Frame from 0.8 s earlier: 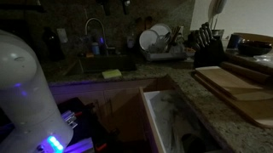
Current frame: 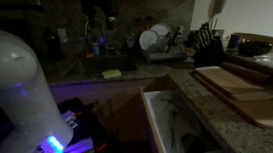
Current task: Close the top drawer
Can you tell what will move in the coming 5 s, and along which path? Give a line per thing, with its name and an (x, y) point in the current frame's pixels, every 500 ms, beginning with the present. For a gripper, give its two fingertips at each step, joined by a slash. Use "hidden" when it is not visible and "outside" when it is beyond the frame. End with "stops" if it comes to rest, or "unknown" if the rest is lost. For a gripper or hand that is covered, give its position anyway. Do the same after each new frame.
wooden drawer with white interior: (175, 123) (175, 123) (175, 123) (175, 123) (175, 123) (175, 123) (175, 123) (175, 123) (175, 123) (177, 123) (186, 124)
gripper: (109, 30)/(93, 28) (95, 50)/(80, 44) (99, 51)/(86, 47) (115, 83)/(106, 78) (112, 123)/(110, 109) (110, 128)/(111, 113) (128, 131)/(127, 118) (129, 143)/(129, 130) (143, 137)/(145, 125) (145, 138)/(148, 126) (160, 136)/(161, 125)

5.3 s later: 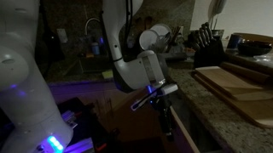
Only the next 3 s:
wooden drawer with white interior: (192, 124) (193, 124) (195, 124) (195, 124) (199, 124) (204, 124) (207, 124)
gripper: (172, 140)/(173, 129) (176, 144)/(178, 131) (174, 132)/(175, 120) (159, 132)/(161, 120) (163, 140)/(166, 128) (184, 137)/(184, 125) (177, 130)/(176, 120)

